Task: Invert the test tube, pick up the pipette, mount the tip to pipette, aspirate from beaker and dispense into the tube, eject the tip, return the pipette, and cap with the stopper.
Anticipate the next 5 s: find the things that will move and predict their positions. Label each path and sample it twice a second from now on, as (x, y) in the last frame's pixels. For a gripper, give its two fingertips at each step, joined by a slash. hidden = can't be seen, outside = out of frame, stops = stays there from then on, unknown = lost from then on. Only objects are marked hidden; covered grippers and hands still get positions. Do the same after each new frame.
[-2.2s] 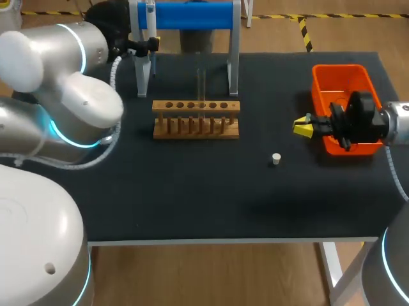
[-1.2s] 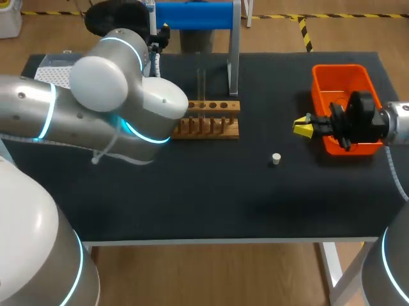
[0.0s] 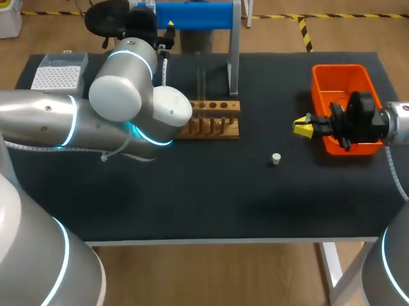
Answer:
robot's left gripper: (137, 20)/(168, 23) (141, 17)/(164, 19) (143, 16)/(161, 18) (143, 14)/(158, 16) (143, 13)/(158, 14) (143, 12)/(157, 13) (144, 14)/(157, 15) (147, 15)/(155, 15) (145, 10)/(153, 11) (145, 1)/(153, 1) outside

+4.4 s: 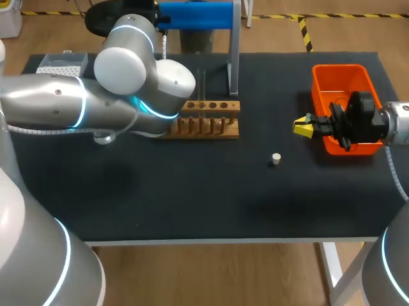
white and blue pipette: hidden hidden (152, 20) (157, 25) (163, 30) (173, 31) (191, 25) (207, 27) (218, 32) (221, 34) (221, 34)
robot's left gripper: (144, 2)/(152, 2) outside (148, 1)/(157, 2) (166, 15)/(174, 18) (168, 24)/(176, 27) (175, 6)/(182, 12) outside/(203, 4) (216, 5)/(218, 12) (227, 10)/(229, 18) (230, 11)/(232, 18) (231, 12)/(234, 19)

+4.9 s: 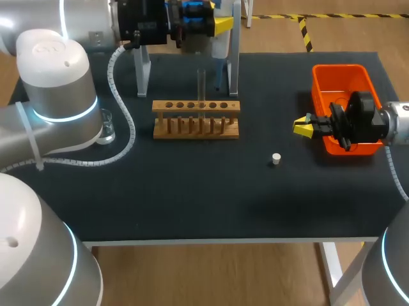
translucent blue pipette tip: (306, 124) (306, 124) (306, 124) (306, 124) (286, 121) (268, 117) (253, 113) (238, 110) (231, 109) (226, 108) (223, 107)
robot's right gripper: (292, 128)/(291, 126) (292, 128)/(291, 126) (292, 128)/(291, 126) (292, 128)/(291, 126) (273, 126)/(272, 124) (250, 121)/(250, 120) (237, 119)/(236, 117) (224, 115)/(223, 113) (214, 113)/(214, 111) (211, 112)/(211, 111) (210, 113)/(210, 112)

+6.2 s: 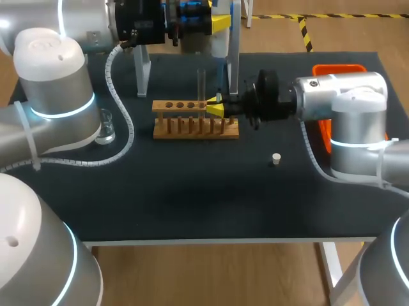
translucent blue pipette tip: (219, 103) (219, 102) (221, 102) (221, 101) (219, 100) (219, 99) (219, 98) (219, 97) (219, 94) (218, 91) (218, 96)
robot's right gripper: (204, 108)/(204, 106) (205, 107)/(205, 106) (207, 107)/(207, 105) (206, 105)/(206, 104) (205, 106)/(205, 104) (205, 104)/(204, 103) (205, 103)/(205, 101) (205, 101)/(204, 99) (204, 98)/(204, 96) (204, 92)/(204, 90) (210, 109)/(207, 91)

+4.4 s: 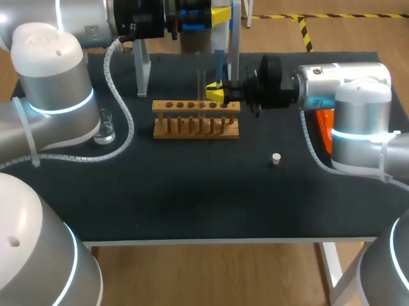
white and blue pipette: (220, 25) (220, 32) (220, 32) (220, 32) (215, 32) (187, 35) (131, 42) (96, 45) (88, 45) (84, 44) (83, 43)
translucent blue pipette tip: (219, 90) (218, 96) (218, 96) (218, 96) (213, 95) (187, 96) (139, 100) (108, 102) (101, 102) (98, 100) (96, 99)
robot's left gripper: (229, 4)/(231, 11) (229, 10)/(231, 17) (229, 10)/(231, 17) (229, 10)/(231, 17) (229, 10)/(231, 17) (195, 14)/(197, 22) (134, 24)/(136, 32) (97, 27)/(98, 34) (90, 27)/(92, 34) (87, 26)/(88, 33) (86, 25)/(87, 32)
robot's right gripper: (204, 92)/(204, 91) (207, 104)/(205, 90) (228, 123)/(224, 96) (238, 127)/(234, 99) stops

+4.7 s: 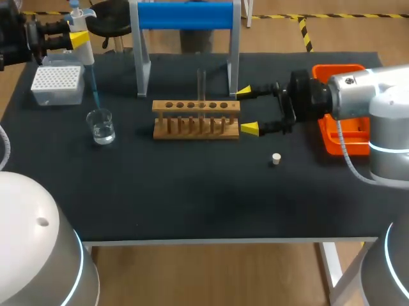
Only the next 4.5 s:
robot's right gripper: (238, 127)/(233, 99) (238, 127)/(233, 99) (222, 129)/(218, 101) (187, 131)/(187, 102) (158, 139)/(165, 110) (142, 145)/(152, 118) (130, 143)/(142, 117) (124, 146)/(138, 120) stops

